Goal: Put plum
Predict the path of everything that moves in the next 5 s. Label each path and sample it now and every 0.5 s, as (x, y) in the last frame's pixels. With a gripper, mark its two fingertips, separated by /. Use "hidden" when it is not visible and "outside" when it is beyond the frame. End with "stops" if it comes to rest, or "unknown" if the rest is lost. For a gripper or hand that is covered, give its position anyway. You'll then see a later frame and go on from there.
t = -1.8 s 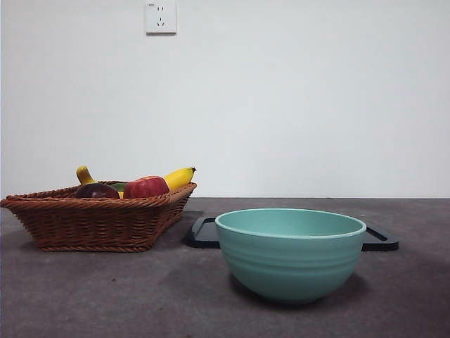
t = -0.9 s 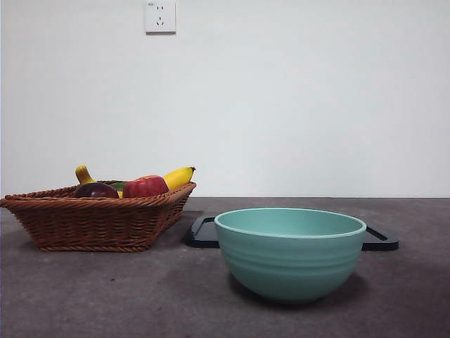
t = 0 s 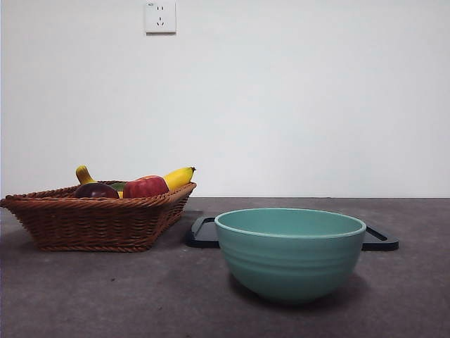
dark red plum: (97, 204) (97, 204) (97, 204) (97, 204) (97, 204) (97, 204) (96, 204) (94, 204) (101, 176) (152, 68) (257, 136)
left gripper: outside outside outside outside (37, 107)/(72, 85) (68, 162)/(116, 153) (74, 191)/(119, 188) (74, 204)/(118, 203) (83, 177)/(124, 174) (131, 73)/(175, 60) (234, 141)/(284, 127)

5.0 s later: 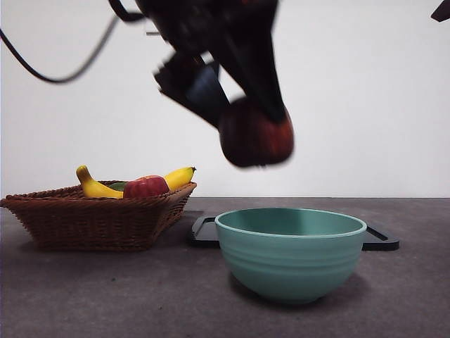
dark red plum: (256, 132) (278, 235) (280, 243) (283, 244) (284, 244) (285, 244) (285, 244) (285, 244) (288, 237) (282, 210) (276, 192)
teal bowl: (290, 254) (289, 254) (285, 254) (288, 255) (289, 255) (289, 255) (289, 255) (289, 255) (292, 250) (284, 219) (276, 199)
left gripper: (233, 137)/(283, 123) (259, 241)/(309, 239) (261, 245)/(315, 243) (257, 120)/(307, 100) (119, 62)/(155, 29) (53, 56)/(36, 0) (46, 67)/(0, 0) stops
right gripper: (432, 18)/(449, 54) (432, 18)/(449, 54) (433, 18)/(449, 54) (433, 18)/(449, 54) (433, 18)/(449, 54) (437, 22)/(449, 58) (378, 106)/(412, 138) (331, 197)/(362, 211) (323, 230)/(336, 232) (314, 205)/(323, 207) (305, 189)/(312, 191)

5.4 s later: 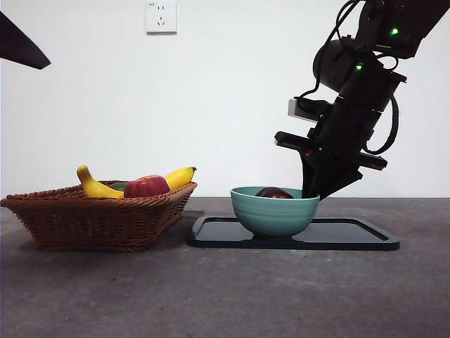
dark red plum: (274, 205) (272, 206) (272, 206) (272, 206) (272, 206) (272, 206) (272, 206) (272, 206) (272, 206) (273, 205) (269, 138)
left gripper: (49, 65)/(0, 0) (49, 65)/(0, 0) (49, 65)/(0, 0) (49, 65)/(0, 0) (90, 64)/(75, 5) (153, 62)/(190, 13) (229, 115)/(272, 89) (247, 178)/(290, 165) (252, 201)/(297, 195) (256, 201)/(297, 198) (253, 138)/(290, 131)
right gripper: (303, 201)/(311, 204) (313, 111)/(338, 117) (396, 28)/(416, 50) (430, 23)/(449, 51) (427, 26)/(449, 55) stops

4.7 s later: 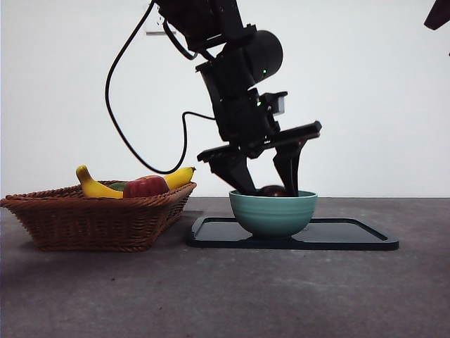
dark red plum: (273, 204) (264, 96) (157, 26) (92, 67) (90, 158) (98, 193) (101, 202) stops
left gripper: (258, 201)/(296, 199) (250, 100)/(286, 90) outside (58, 100)/(101, 99) (73, 154)/(112, 156) (79, 191)/(119, 191) (77, 185)/(123, 183) (84, 85)/(127, 61) (59, 74)/(101, 26) stops
right gripper: (426, 26)/(449, 54) (426, 26)/(449, 54) (426, 26)/(449, 54) (426, 26)/(449, 54) (426, 26)/(449, 54) (426, 26)/(449, 54) (426, 26)/(449, 54) (426, 26)/(449, 54) (421, 31)/(445, 59) (355, 90)/(393, 115) (312, 157)/(350, 174)

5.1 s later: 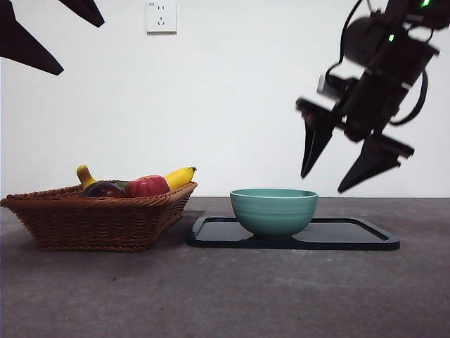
teal bowl: (273, 213) (275, 208) (290, 135) (292, 185) (288, 248) (288, 256) stops
left gripper: (62, 72)/(103, 25) (61, 73)/(101, 25) (61, 73)/(101, 25) (60, 73)/(101, 25) (60, 73)/(101, 25) (60, 73)/(101, 25) (62, 72)/(100, 27) (69, 63)/(96, 28) (80, 51)/(105, 0) (89, 36)/(112, 0) outside
right gripper: (302, 177)/(339, 192) (304, 203)/(312, 205) (324, 121)/(336, 125) (324, 169)/(337, 172) (315, 233)/(331, 234) (317, 159)/(352, 166) (306, 11)/(344, 42) (308, 15)/(326, 33) (281, 0)/(298, 4) outside outside

